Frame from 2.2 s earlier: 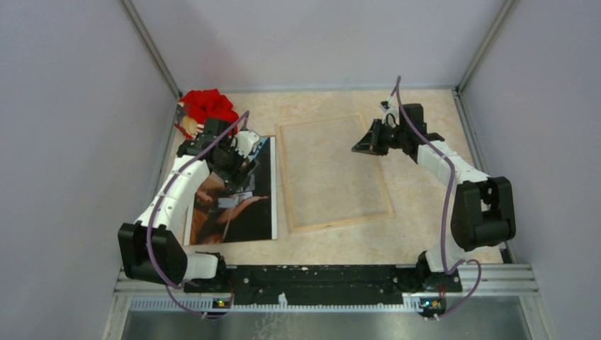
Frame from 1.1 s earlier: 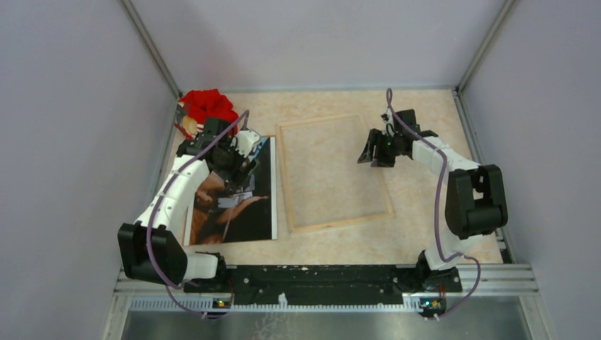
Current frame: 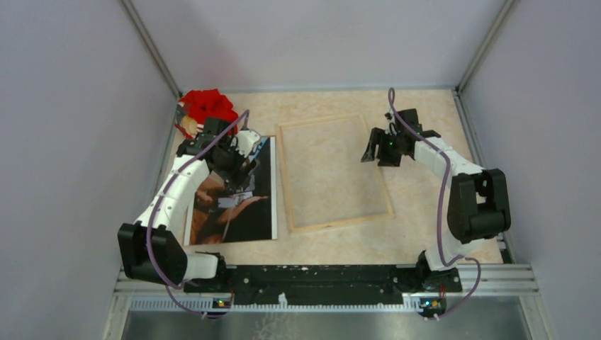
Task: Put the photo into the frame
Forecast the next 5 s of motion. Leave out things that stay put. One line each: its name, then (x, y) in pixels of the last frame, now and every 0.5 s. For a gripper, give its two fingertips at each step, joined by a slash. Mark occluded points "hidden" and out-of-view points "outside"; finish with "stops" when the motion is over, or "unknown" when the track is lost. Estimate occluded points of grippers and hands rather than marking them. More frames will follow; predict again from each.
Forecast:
robot's left gripper: (226, 168)/(245, 184) (227, 168)/(245, 184) (227, 166)/(245, 182) (239, 164)/(256, 179) (264, 162)/(279, 174) stops
robot's right gripper: (363, 161)/(378, 164) (365, 161)/(380, 164) (372, 142)/(372, 142) (370, 147)/(371, 148) (367, 149)/(367, 149) (368, 151)/(368, 151) (367, 151)/(367, 152) (367, 153)/(367, 153) (376, 138)/(384, 142) (374, 153)/(382, 158) (371, 154)/(378, 159)

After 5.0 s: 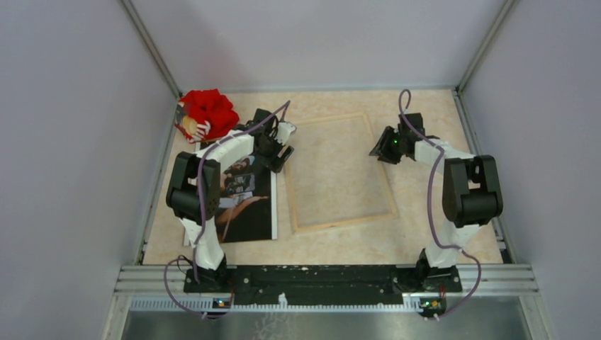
robot's left gripper: (265, 159)/(280, 170) (266, 159)/(280, 171) (266, 160)/(281, 171) (266, 160)/(281, 171) (266, 160)/(281, 171) (266, 160)/(281, 171) (266, 160)/(281, 171) (266, 160)/(281, 171) (267, 160)/(281, 171) (267, 160)/(281, 171) (255, 154)/(269, 164)
robot's right gripper: (371, 154)/(378, 159) (366, 155)/(372, 160) (361, 148)/(366, 153) (373, 160)/(381, 164) (370, 168)/(380, 170) (366, 170)/(376, 171) (363, 171)/(373, 173) (359, 171)/(368, 173) (352, 164)/(360, 167) (360, 157)/(371, 161) (368, 150)/(384, 158)

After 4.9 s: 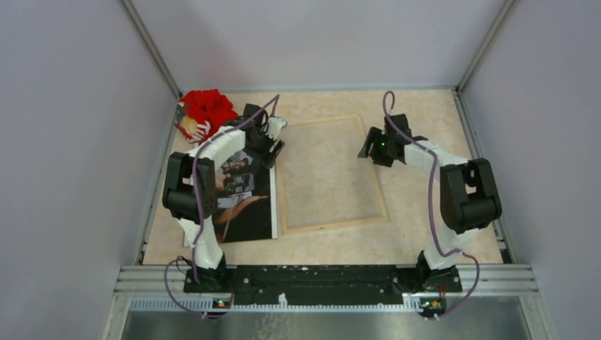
light wooden picture frame: (327, 173) (329, 173) (330, 173) (329, 166) (336, 175) (336, 175) (333, 174) (326, 164) (319, 153) stops
robot's left gripper: (258, 156)/(272, 166) (263, 161)/(276, 171) (266, 163)/(278, 173) (265, 162)/(277, 172) (271, 162)/(283, 172) (271, 162)/(283, 172) (271, 162)/(283, 172) (266, 161)/(278, 170) (264, 160)/(276, 168) (273, 159)/(284, 168) (266, 163)/(278, 171)
robot's right gripper: (360, 156)/(374, 161) (367, 157)/(385, 168) (358, 153)/(375, 164) (357, 124)/(365, 135) (353, 136)/(364, 150) (376, 158)/(399, 169) (358, 162)/(381, 171) (361, 149)/(376, 166) (356, 117)/(357, 133) (324, 139)/(321, 156) (323, 127)/(323, 136)

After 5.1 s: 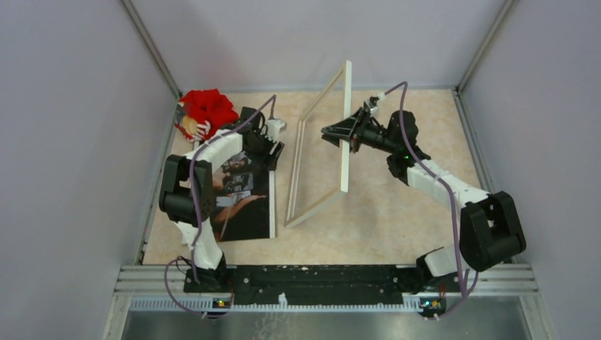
light wooden picture frame: (320, 151) (318, 144) (319, 130) (356, 100) (380, 122) (387, 134) (383, 146) (397, 150) (395, 161) (392, 171) (384, 176)
robot's left gripper: (262, 160)/(275, 169) (253, 148)/(267, 159) (252, 165)/(266, 177) (257, 168)/(270, 179) (271, 167)/(283, 179) (270, 166)/(282, 178) (270, 166)/(282, 178) (270, 165)/(282, 177) stops
robot's right gripper: (322, 130)/(323, 134) (316, 122)/(317, 126) (306, 109)/(307, 114) (340, 80)/(340, 83) (358, 96)/(358, 100) (370, 109)/(370, 113) (376, 118)/(375, 122) (404, 124)/(413, 136) (429, 153)/(442, 162) (427, 170)/(443, 179) (425, 167)/(440, 176)

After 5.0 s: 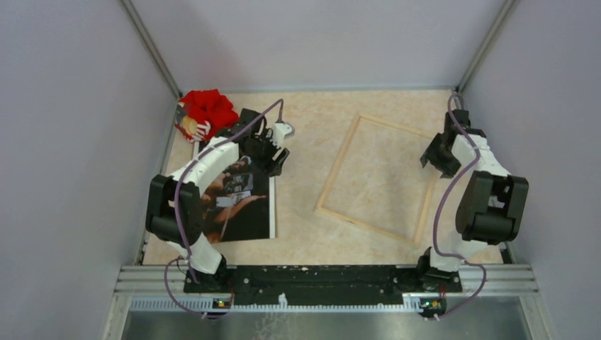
light wooden picture frame: (383, 177) (383, 177) (393, 173) (404, 169) (413, 170) stops
robot's left gripper: (268, 160)/(280, 173) (257, 160)/(270, 171) (263, 173)/(275, 185) (280, 176)/(288, 191) (263, 174)/(273, 189) (271, 137)/(283, 149) (267, 135)/(281, 145) (265, 133)/(279, 142) (260, 131)/(275, 140) (269, 134)/(282, 144) (256, 119)/(271, 127)
robot's right gripper: (425, 167)/(440, 176) (336, 141)/(356, 144) (339, 161)/(342, 161) (359, 169)/(361, 169) (368, 164)/(372, 164) (352, 152)/(367, 156) (332, 187)/(349, 194) (332, 188)/(347, 197) (322, 178)/(335, 189) (314, 164)/(326, 176) (323, 157)/(335, 169)

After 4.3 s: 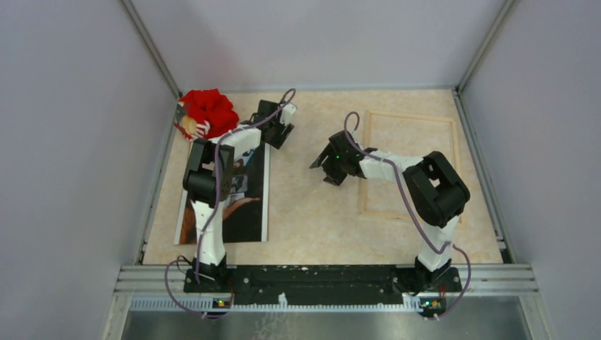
robot's left gripper: (266, 133)/(280, 143) (261, 135)/(275, 143) (253, 118)/(268, 125) (266, 121)/(280, 130) (276, 130)/(290, 138) (237, 103)/(252, 111) (243, 112)/(257, 122) (257, 116)/(270, 125) (260, 121)/(273, 131) (258, 125)/(271, 134) (261, 127)/(273, 136)
robot's right gripper: (312, 167)/(325, 179) (320, 158)/(331, 170) (331, 150)/(344, 160) (331, 149)/(344, 160) (333, 144)/(346, 154) (336, 149)/(347, 159) (335, 150)/(346, 160) (334, 150)/(345, 160) (337, 150)/(348, 161) (336, 146)/(346, 158) (325, 139)/(331, 152)

